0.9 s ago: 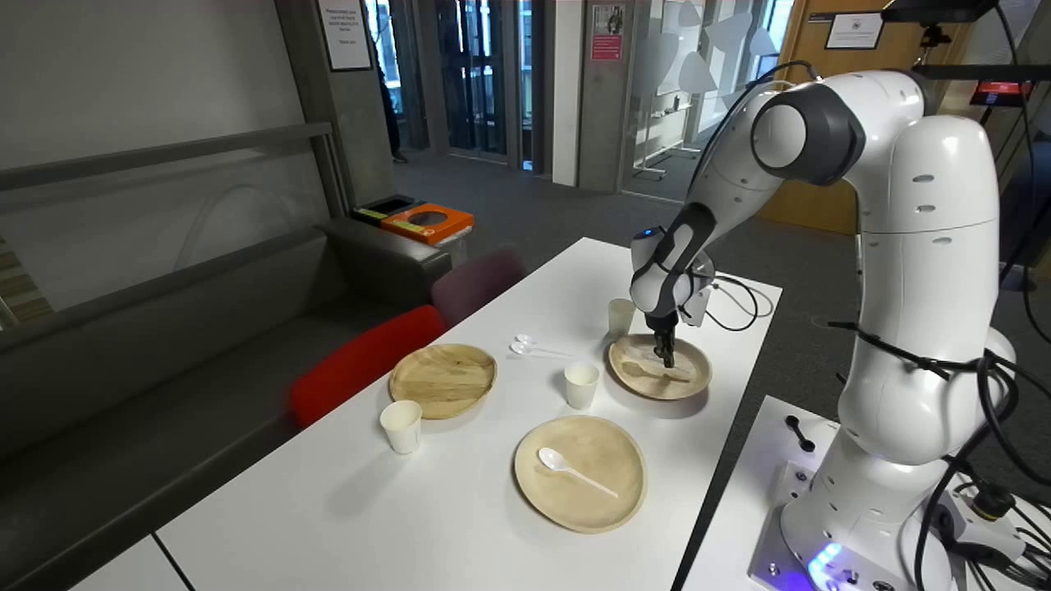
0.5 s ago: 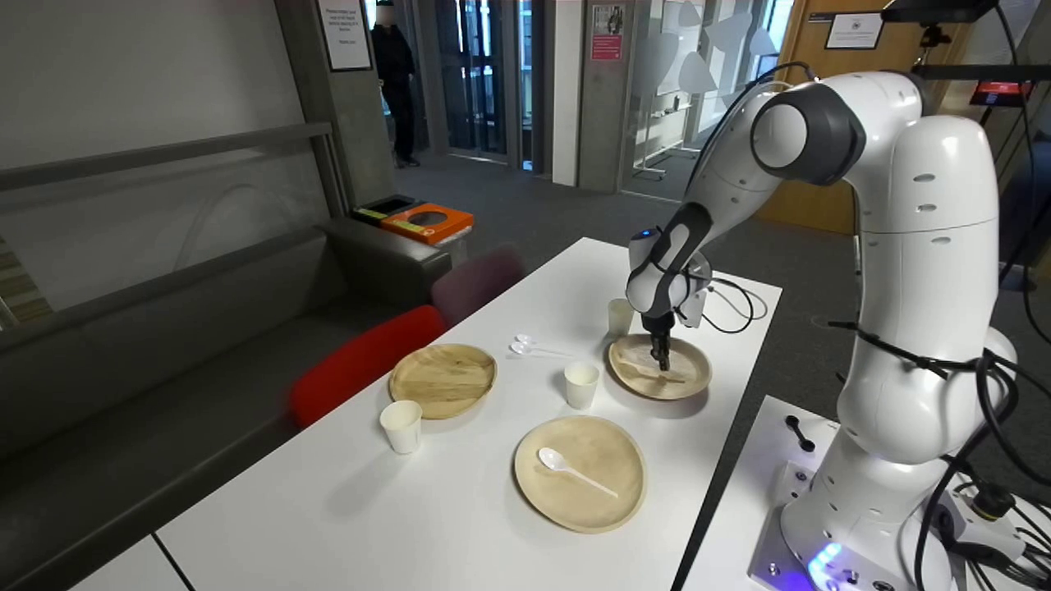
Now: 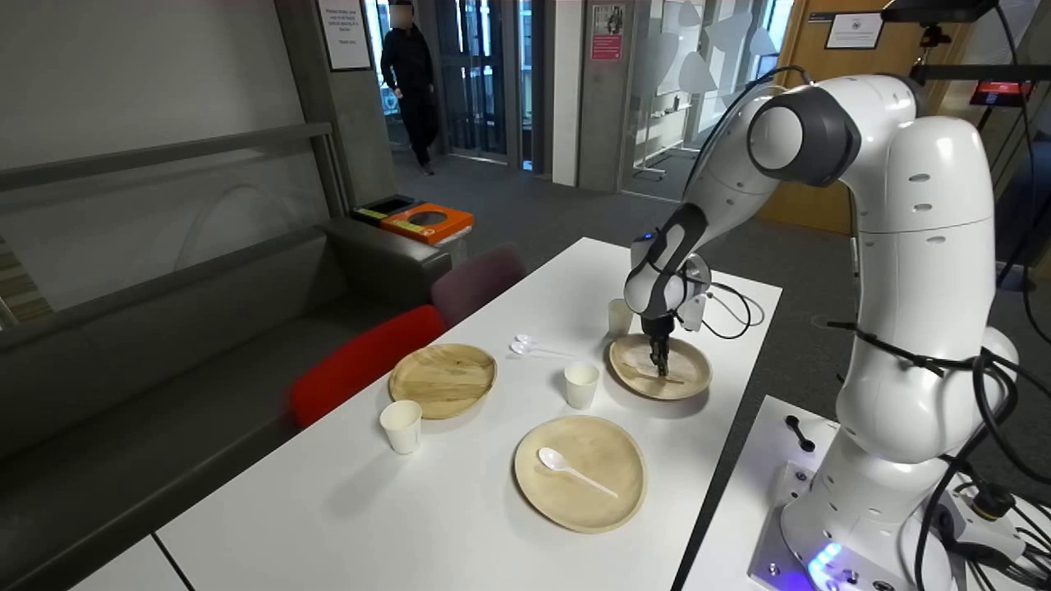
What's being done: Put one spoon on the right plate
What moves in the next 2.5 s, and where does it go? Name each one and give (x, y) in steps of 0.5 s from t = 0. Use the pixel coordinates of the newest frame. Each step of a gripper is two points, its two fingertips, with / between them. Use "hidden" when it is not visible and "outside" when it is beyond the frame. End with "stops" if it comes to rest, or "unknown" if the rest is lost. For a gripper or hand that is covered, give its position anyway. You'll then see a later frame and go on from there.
gripper: (664, 374)/(664, 375) (665, 372)/(664, 377) (667, 365)/(662, 380) (669, 358)/(662, 377) (678, 334)/(670, 354) (681, 311)/(672, 332)

